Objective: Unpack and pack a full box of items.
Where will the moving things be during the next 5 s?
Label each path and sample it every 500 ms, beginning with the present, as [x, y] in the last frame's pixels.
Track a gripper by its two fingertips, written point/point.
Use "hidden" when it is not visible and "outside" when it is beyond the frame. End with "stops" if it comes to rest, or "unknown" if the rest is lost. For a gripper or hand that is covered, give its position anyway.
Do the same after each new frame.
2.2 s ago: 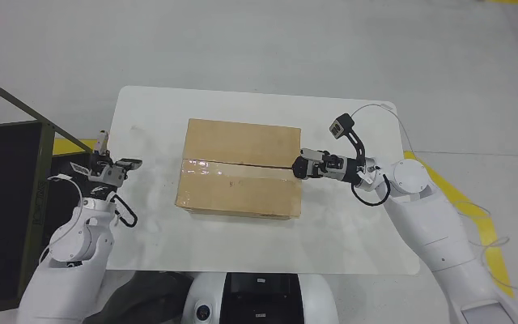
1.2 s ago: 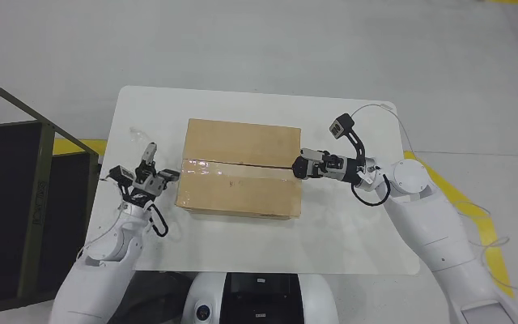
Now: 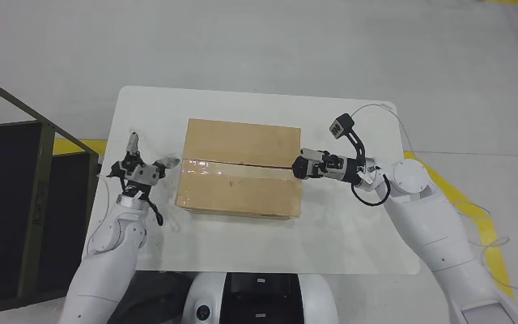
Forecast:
clear packing tape strip: [156, 149] [152, 145] [153, 148] [176, 151] [188, 156] [194, 157] [196, 160] [191, 162] [193, 162] [196, 162] [200, 164]
robot's left gripper: [174, 152]/[132, 134] [165, 144]/[113, 133] [167, 153]/[113, 145] [181, 146]/[129, 137] [181, 149]/[137, 148] [201, 146]/[171, 140] [224, 159]/[204, 162] [163, 146]/[123, 148] [169, 143]/[144, 129] [194, 152]/[176, 142] [215, 146]/[205, 138]

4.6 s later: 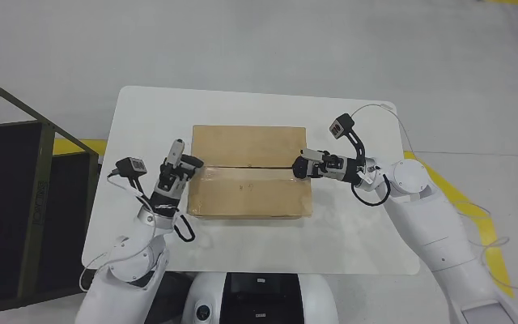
clear packing tape strip: [196, 162] [200, 164] [201, 165] [198, 165] [196, 165] [197, 166] [212, 164] [215, 164] [207, 162] [200, 161] [192, 157]
robot's left gripper: [196, 152]/[179, 142] [221, 146]/[211, 139] [201, 139]/[178, 135] [163, 136]/[135, 123] [168, 149]/[146, 129] [187, 158]/[156, 138] [211, 151]/[182, 137] [239, 136]/[213, 134] [226, 115]/[183, 121] [186, 110]/[146, 103] [141, 110]/[114, 91]

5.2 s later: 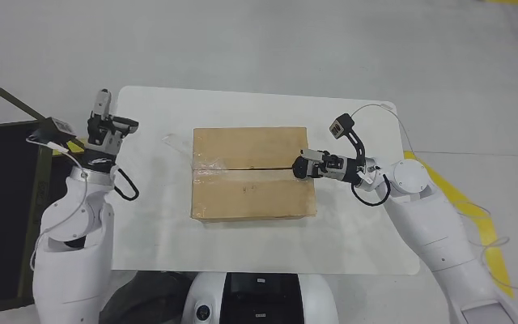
robot's left gripper: [129, 113]/[104, 92] [107, 120]/[79, 97] stops
robot's right gripper: [303, 151]/[293, 166] [303, 151]/[293, 166] [303, 151]/[293, 166] [294, 151]/[281, 168] [240, 151]/[241, 174] [227, 145]/[229, 170] [207, 144]/[214, 170] [195, 130]/[207, 163] [214, 132]/[223, 163] [228, 137]/[232, 164] [187, 148]/[213, 155]

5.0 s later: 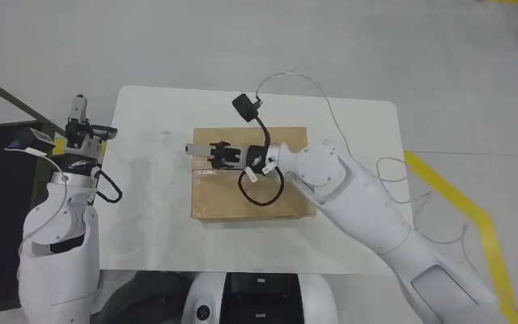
robot's right gripper: [187, 148]/[213, 155] [183, 149]/[213, 147] [168, 162]/[205, 140] [161, 163]/[200, 130] [156, 167]/[192, 132] [162, 158]/[184, 135] [167, 149]/[177, 138] [154, 174]/[189, 131] [163, 172]/[190, 137] [175, 157]/[188, 141] [178, 148]/[179, 147]

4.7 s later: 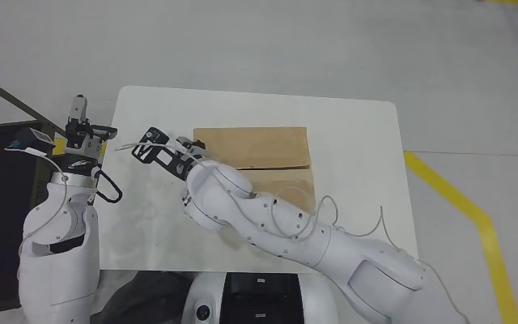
clear packing tape strip: hidden [180, 147] [182, 139] [203, 136] [231, 137] [244, 142] [247, 144] [247, 147] [251, 152] [253, 156] [253, 156]
robot's right gripper: [177, 152]/[184, 143] [172, 146]/[172, 146] [175, 136]/[175, 136] [204, 139]/[214, 132] [247, 125]/[261, 119] [277, 127]/[295, 124] [257, 121]/[282, 120] [237, 129]/[268, 127] [250, 143]/[286, 144] [261, 144]/[295, 152] [273, 142]/[306, 157]

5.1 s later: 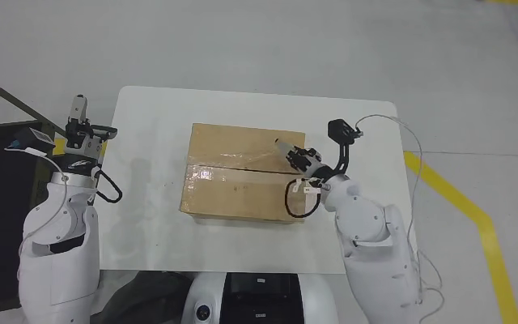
clear packing tape strip: [253, 156] [253, 156] [253, 156] [253, 156] [253, 154] [247, 143] [236, 132] [216, 127] [192, 130] [168, 135] [154, 134]
robot's right gripper: [275, 140]/[305, 156] [287, 140]/[302, 153] [291, 139]/[306, 154] [296, 146]/[300, 150] [296, 144]/[296, 144] [288, 127]/[289, 127] [264, 109]/[264, 109] [230, 107]/[230, 107] [202, 106]/[202, 105] [149, 112]/[149, 111] [122, 111]/[122, 110]

